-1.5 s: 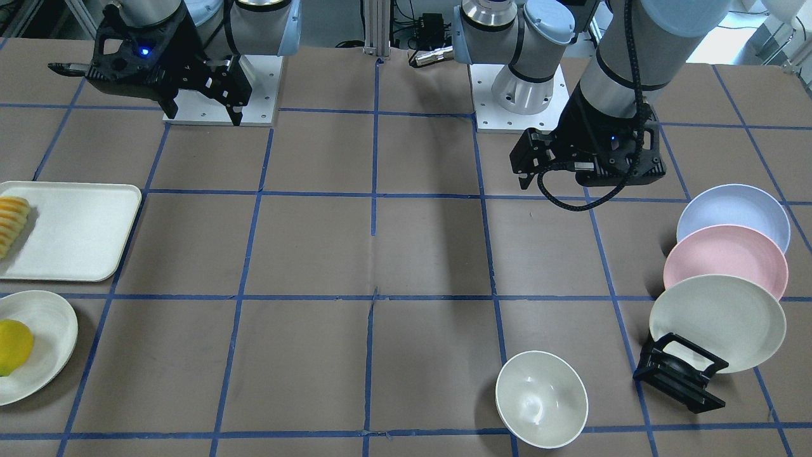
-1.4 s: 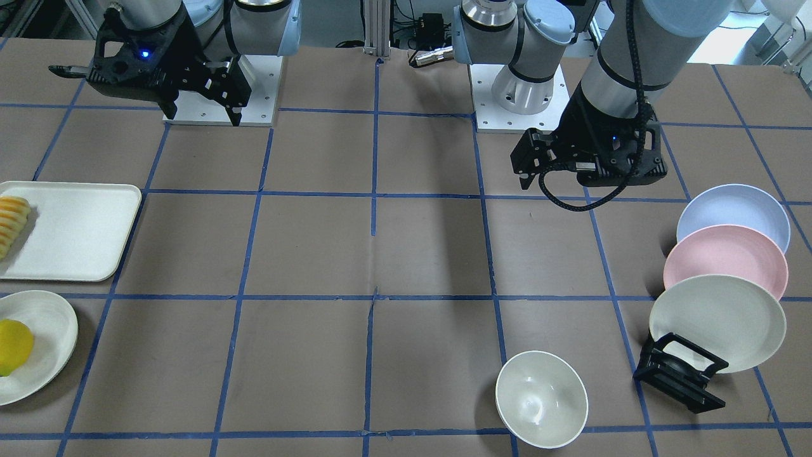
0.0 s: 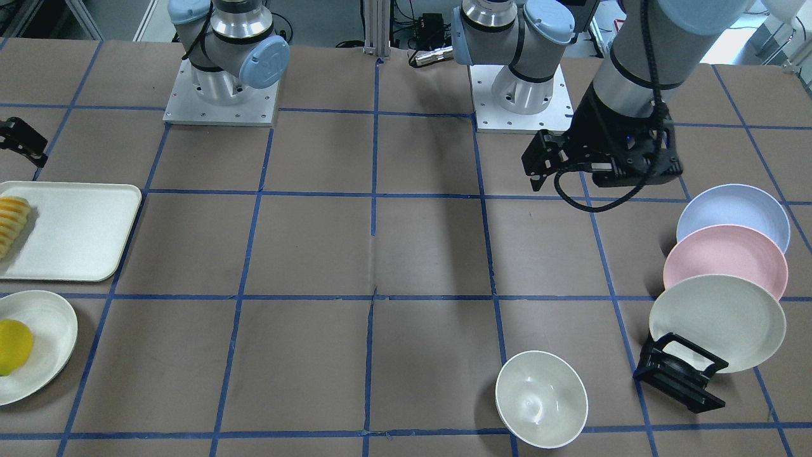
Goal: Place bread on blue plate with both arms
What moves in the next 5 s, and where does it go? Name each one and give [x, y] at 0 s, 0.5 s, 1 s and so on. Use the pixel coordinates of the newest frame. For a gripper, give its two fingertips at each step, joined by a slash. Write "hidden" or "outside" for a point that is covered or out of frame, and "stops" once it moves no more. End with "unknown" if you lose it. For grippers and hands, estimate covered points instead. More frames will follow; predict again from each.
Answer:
ridged yellow bread: [5, 227] [5, 227] [5, 227] [5, 227] [3, 226] [4, 221] [11, 202] [41, 195] [90, 197] [139, 199] [152, 198]
blue plate: [733, 222] [733, 222] [733, 222] [733, 222] [733, 222] [733, 222] [733, 222] [739, 222] [750, 221] [762, 220] [774, 196]
robot's left gripper: [596, 183]/[538, 187] [718, 169]/[671, 189] outside/[784, 187] outside [789, 184]/[777, 218] [777, 183]/[766, 215] [768, 194]/[761, 215] [766, 204]/[765, 206] [775, 198]/[775, 198] [787, 189]/[787, 189] [807, 164]/[807, 164]
robot's right gripper: [42, 162]/outside outside [4, 219]/outside [12, 225]/outside [14, 226]/outside outside outside [61, 189]/[55, 189] [119, 190]/[112, 190] [148, 187]/[142, 186] [164, 184]/[158, 184]

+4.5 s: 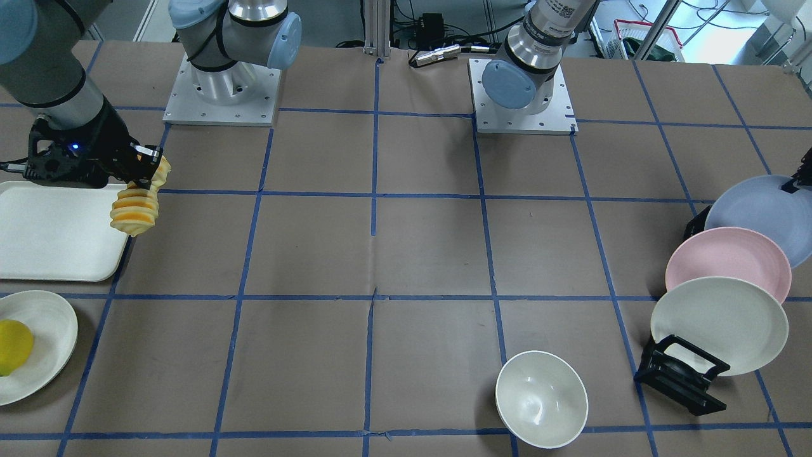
ridged yellow bread: [138, 199] [151, 198] [165, 198] [175, 197] [177, 196] [179, 196] [182, 194] [185, 193] [200, 206] [239, 238] [293, 264]
blue plate: [761, 221] [774, 197] [787, 173] [768, 159] [619, 188] [470, 217] [433, 238] [402, 259] [379, 276] [370, 287] [370, 290]
robot's left gripper: [787, 189]/[787, 189] [806, 165]/[806, 165] outside outside [710, 165]/[710, 165] [528, 211]/[528, 211] [448, 247]/[448, 247] [432, 260]/[432, 260] [425, 282]/[425, 282] [415, 293]/[415, 293] [434, 307]/[405, 297]
robot's right gripper: [147, 187]/[141, 186] [163, 184]/[157, 184] [182, 183]/[176, 182] [184, 183]/[178, 182] [185, 183]/[179, 182] [187, 182]/[181, 182] [190, 182]/[185, 182] [193, 177]/[187, 177] [203, 191]/[197, 190] [244, 222]/[239, 222] [297, 244]/[292, 244]

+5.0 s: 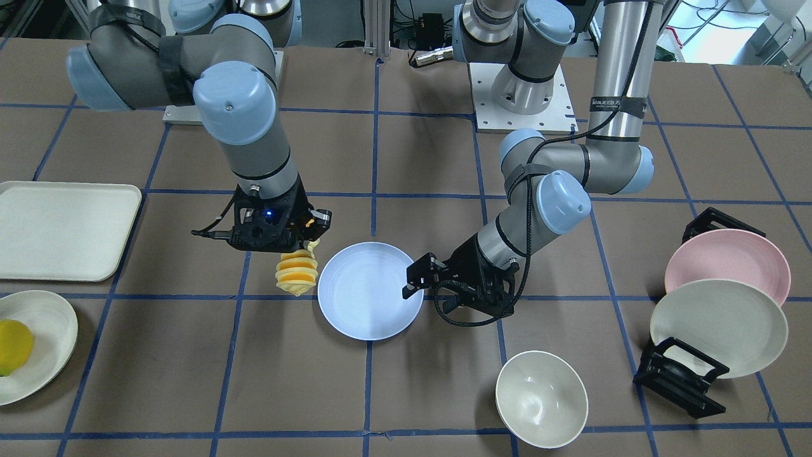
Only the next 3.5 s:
ridged yellow bread: [298, 267] [335, 282] [370, 297] [370, 293] [369, 289] stops
robot's left gripper: [438, 308]/[406, 296] [476, 308]/[433, 293] [544, 257]/[493, 254] [583, 207]/[526, 207] [590, 189]/[532, 190] [572, 180]/[514, 185] [562, 186]/[501, 189] [562, 187]/[501, 191]
robot's right gripper: [303, 246]/[297, 246] [350, 266]/[345, 265] [374, 274]/[369, 274] [377, 274]/[370, 273] [394, 276]/[352, 271] [357, 272]/[306, 265] [262, 210]/[203, 202] [237, 173]/[177, 166]

